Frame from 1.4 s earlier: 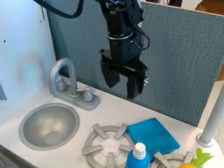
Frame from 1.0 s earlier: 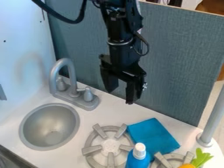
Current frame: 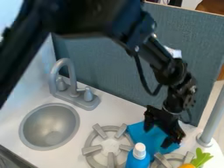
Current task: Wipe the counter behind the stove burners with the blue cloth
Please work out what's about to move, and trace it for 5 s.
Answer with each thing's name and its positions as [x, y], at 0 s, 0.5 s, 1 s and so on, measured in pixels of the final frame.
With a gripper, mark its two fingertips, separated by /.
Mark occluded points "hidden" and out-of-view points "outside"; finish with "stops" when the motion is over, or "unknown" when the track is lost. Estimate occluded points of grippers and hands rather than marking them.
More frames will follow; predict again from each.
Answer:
blue cloth: [153, 139] [153, 139] [153, 139] [151, 137] [142, 130] [131, 120] [131, 117] [134, 117] [143, 117] [160, 123] [171, 134]
black robot gripper: [146, 131]/[163, 147] [150, 135]/[167, 151] [150, 137]/[167, 152] [143, 131]/[158, 145] [130, 125]/[146, 137] [116, 118]/[133, 128] [116, 116]/[133, 125] [120, 115]/[136, 123] [129, 115]/[145, 123] [145, 121]/[161, 131] [155, 133]/[171, 145]

